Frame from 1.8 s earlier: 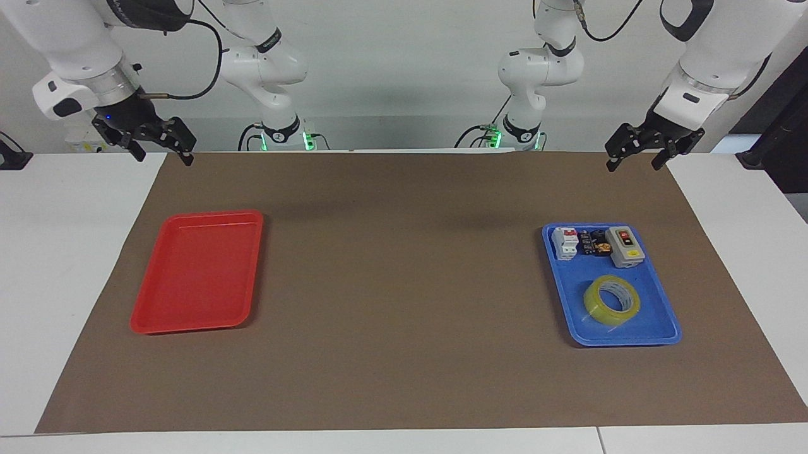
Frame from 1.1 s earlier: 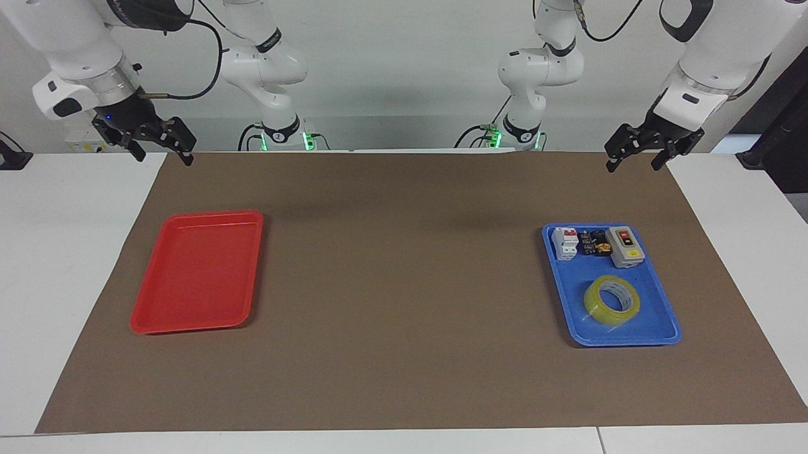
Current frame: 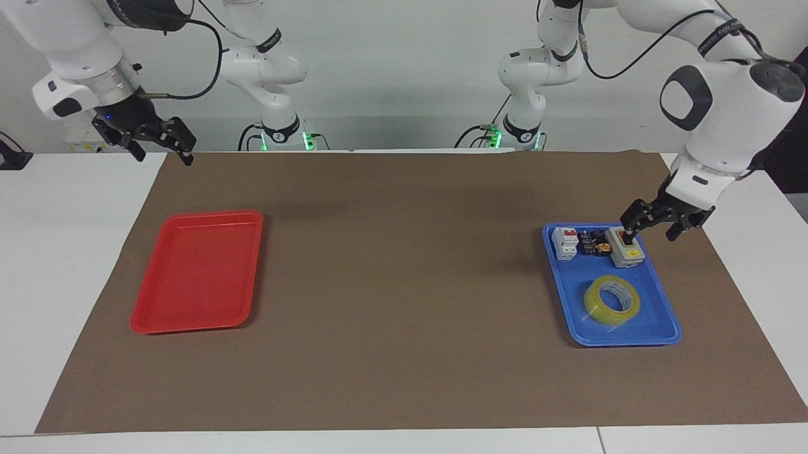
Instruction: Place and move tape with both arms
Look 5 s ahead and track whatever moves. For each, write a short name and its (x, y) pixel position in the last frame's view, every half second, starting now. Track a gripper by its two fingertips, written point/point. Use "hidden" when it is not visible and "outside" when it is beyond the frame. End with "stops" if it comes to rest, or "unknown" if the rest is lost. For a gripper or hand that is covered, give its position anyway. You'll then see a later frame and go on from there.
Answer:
yellow tape roll: (611, 300) (611, 300) (611, 300) (608, 297) (594, 277) (496, 267) (420, 264) (401, 264) stops
robot's left gripper: (628, 235)/(669, 233) (632, 288)/(670, 286) (623, 301)/(657, 297) (624, 303)/(632, 302) (622, 280)/(630, 280) (507, 268)/(515, 266) (424, 260)/(431, 257) (413, 265)/(421, 263) (432, 253)/(466, 245) (524, 224)/(561, 219) (610, 198)/(649, 195)
robot's right gripper: (143, 157)/(187, 161) (141, 157)/(185, 161) (141, 157)/(185, 161) (141, 157)/(185, 161) (141, 157)/(185, 161) (141, 157)/(185, 161) (141, 157)/(185, 161) (141, 157)/(185, 161) (140, 157)/(185, 161) (155, 161)/(200, 163) (262, 206)/(306, 201)

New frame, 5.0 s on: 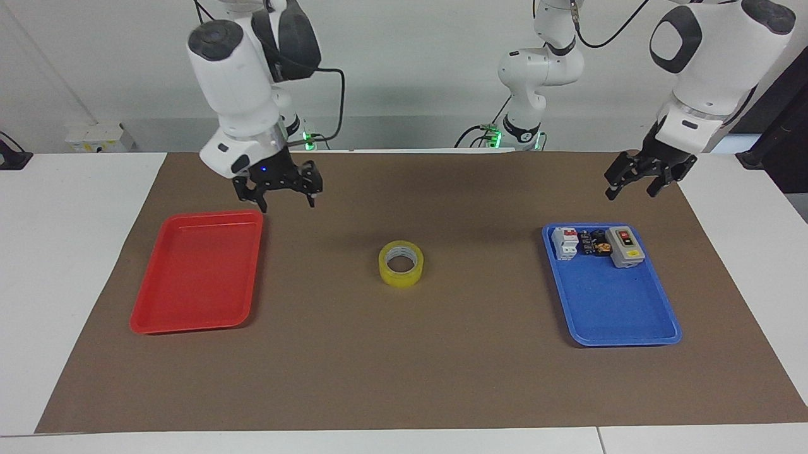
yellow tape roll: (400, 264) (400, 264) (400, 264) (400, 264) (393, 261) (312, 253) (225, 253) (196, 263) (202, 267) stops
robot's right gripper: (266, 209)/(310, 204) (345, 255)/(382, 253) (361, 271)/(395, 269) (364, 266)/(392, 264) (375, 263)/(383, 263) (292, 250)/(300, 250) (191, 253)/(200, 253) (171, 266)/(180, 266) (182, 269)/(190, 269) (166, 265)/(196, 264) (143, 221)/(187, 219)

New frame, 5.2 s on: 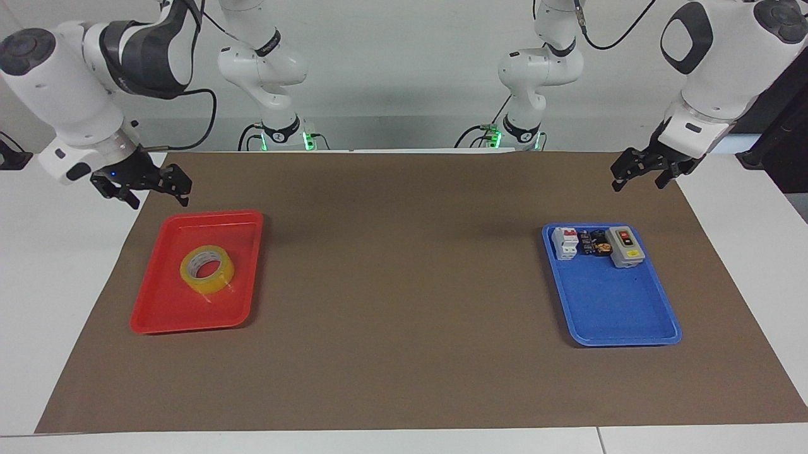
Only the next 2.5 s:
robot's right gripper: (138, 205)/(183, 203) (141, 168)/(188, 168) (142, 168)/(190, 168) stops

